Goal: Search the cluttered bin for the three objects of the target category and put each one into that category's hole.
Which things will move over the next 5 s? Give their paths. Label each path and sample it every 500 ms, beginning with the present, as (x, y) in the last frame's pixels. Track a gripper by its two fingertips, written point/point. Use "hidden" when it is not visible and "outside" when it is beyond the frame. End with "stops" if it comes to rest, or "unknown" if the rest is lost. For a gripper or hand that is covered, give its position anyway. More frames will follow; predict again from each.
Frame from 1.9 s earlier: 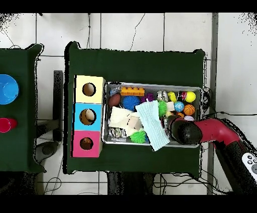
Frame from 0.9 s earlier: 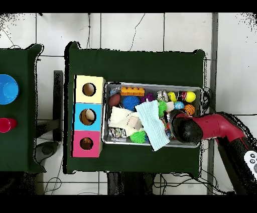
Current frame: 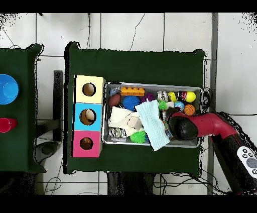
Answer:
gripper: (162, 109)/(169, 107) (163, 109)/(170, 108) (164, 112)/(171, 111) (163, 113)/(170, 112) (163, 113)/(170, 111) (163, 112)/(170, 111) (163, 112)/(170, 111) (164, 112)/(171, 111) (167, 115)/(174, 114) (168, 117)/(175, 116) (168, 119)/(175, 118)

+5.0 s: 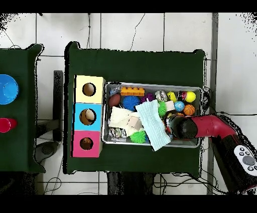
small yellow plush toy: (169, 117) (169, 117) (169, 117) (170, 117) hidden hidden hidden hidden (110, 182) (98, 193) hidden
gripper: (168, 119)/(175, 118) (168, 119)/(175, 118) (170, 119)/(172, 118) (171, 119)/(173, 119) (175, 122)/(177, 122) (163, 129)/(165, 129) (140, 149)/(142, 149) (124, 165)/(126, 165) (112, 181)/(113, 181) (96, 195)/(98, 196) (88, 198)/(90, 199)

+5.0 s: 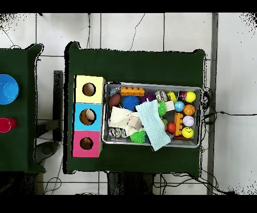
small yellow plush toy: hidden hidden (86, 192) (82, 185) (78, 182) (77, 178) (75, 168) (75, 163) (77, 160) (76, 160) (64, 155)
gripper: (88, 199)/(89, 200) (86, 200)/(88, 202) (85, 193)/(86, 194) (81, 185)/(82, 186) (76, 184)/(78, 185) (75, 178)/(77, 179) (74, 169)/(76, 170) (74, 164)/(76, 165) (77, 161)/(79, 162) (76, 161)/(78, 163) (63, 157)/(65, 158)

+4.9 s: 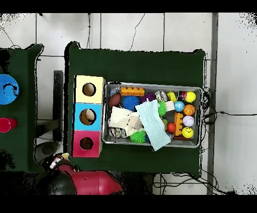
small yellow plush toy: (65, 156) (63, 147) (72, 128) (88, 128) (95, 138) (94, 144) (92, 144) (92, 145) (89, 145) (86, 145) (86, 144)
gripper: (65, 158)/(67, 159) (60, 150)/(62, 151) (71, 129)/(73, 131) (86, 129)/(88, 130) (95, 141)/(97, 142) (94, 147)/(95, 148) (90, 145)/(92, 146) (91, 145)/(92, 146) (88, 146)/(90, 147) (85, 147)/(87, 148) (86, 146)/(87, 147)

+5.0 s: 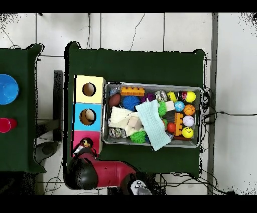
gripper: (86, 145)/(88, 146) (88, 142)/(90, 143) (88, 142)/(90, 143) (87, 141)/(89, 142) (87, 141)/(89, 141) (85, 138)/(90, 141) (85, 138)/(90, 141) (85, 138)/(90, 141) (87, 141)/(88, 141) (86, 144)/(87, 144) (86, 143)/(88, 144)

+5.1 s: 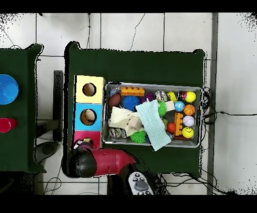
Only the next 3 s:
gripper: (86, 143)/(88, 144) (85, 139)/(91, 143) (83, 138)/(91, 142) (83, 137)/(90, 141) (84, 139)/(92, 143) (96, 131)/(104, 135) (107, 128)/(116, 130)

